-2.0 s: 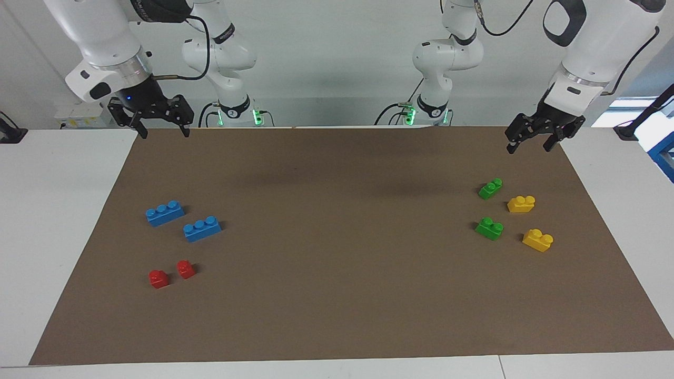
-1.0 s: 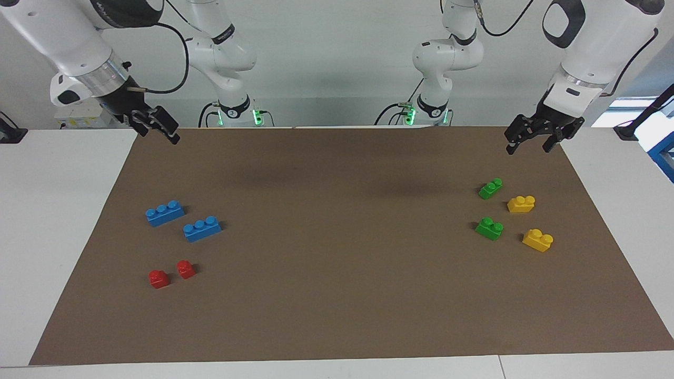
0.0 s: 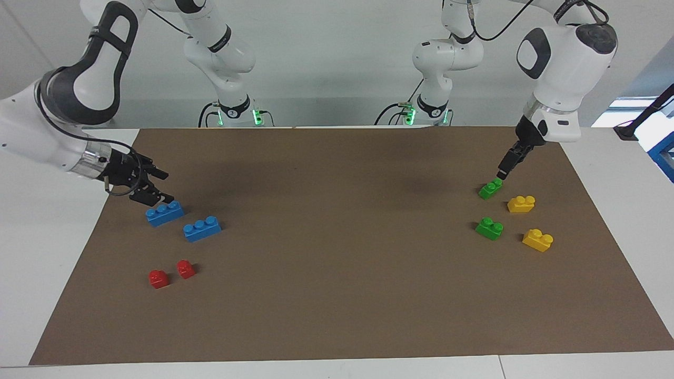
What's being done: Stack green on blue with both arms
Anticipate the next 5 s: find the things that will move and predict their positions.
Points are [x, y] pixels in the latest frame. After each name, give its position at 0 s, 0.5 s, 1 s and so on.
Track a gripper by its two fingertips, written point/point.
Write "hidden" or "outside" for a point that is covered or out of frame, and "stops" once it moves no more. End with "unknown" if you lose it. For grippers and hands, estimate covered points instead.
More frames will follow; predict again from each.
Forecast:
blue three-stud brick: [202, 228] [202, 228] [202, 228] [202, 228] [202, 228] [202, 228] [203, 225] [235, 214] [294, 198] [349, 195] [362, 206]
green two-stud brick: [490, 228] [490, 228] [490, 228] [490, 228] [490, 228] [490, 228] [489, 229] [491, 220] [477, 201] [454, 176] [426, 165]
robot's left gripper: [498, 190]/[508, 170] [490, 220]/[496, 198] [490, 230]/[495, 207] [492, 237]/[496, 214] [492, 241]/[497, 218] [492, 242]/[496, 223] [492, 238]/[494, 230] [496, 233]/[498, 225] [485, 212]/[486, 203] [464, 185]/[463, 176] [434, 174]/[432, 165]
robot's right gripper: [173, 189]/[177, 212] [181, 208]/[183, 232] [186, 217]/[187, 241] [192, 214]/[194, 238] [191, 215]/[194, 238] [193, 217]/[195, 238] [196, 224]/[197, 232] [219, 217]/[220, 227] [283, 196]/[284, 206] [343, 193]/[344, 202] [354, 203]/[355, 212]

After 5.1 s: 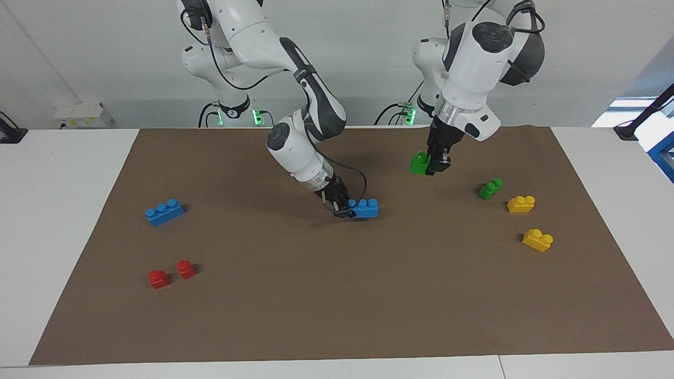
green two-stud brick: [421, 164] [414, 167] [402, 174] [388, 185] [377, 194] [371, 200] [367, 204] [365, 206] stops
robot's left gripper: [431, 174]/[430, 164] [419, 177]/[418, 168] [406, 185]/[404, 177] [395, 194]/[393, 185] [384, 204]/[382, 196] [377, 209]/[375, 201] [372, 213]/[370, 205] [372, 214]/[372, 206] [370, 217]/[370, 209] [371, 217]/[370, 209] [389, 227]/[386, 206]

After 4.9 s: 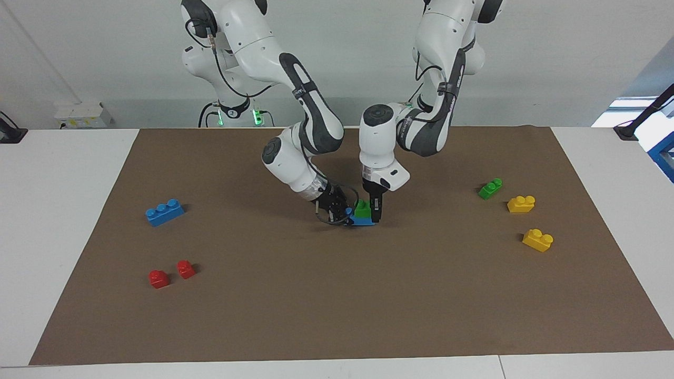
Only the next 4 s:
robot's left gripper: [386, 227]/[383, 209] [394, 215]/[392, 193] [429, 203]/[430, 180] [475, 193]/[486, 173] [502, 179]/[525, 166] [519, 160]/[548, 153] [516, 158]/[547, 151] [508, 159]/[540, 153] [508, 157]/[539, 152]
robot's right gripper: [352, 214]/[352, 223] [348, 208]/[348, 231] [333, 214]/[332, 238] [283, 218]/[281, 244] [236, 206]/[240, 231] [185, 180]/[198, 199] [146, 157]/[171, 165] [137, 134]/[172, 134] [152, 135]/[189, 133]

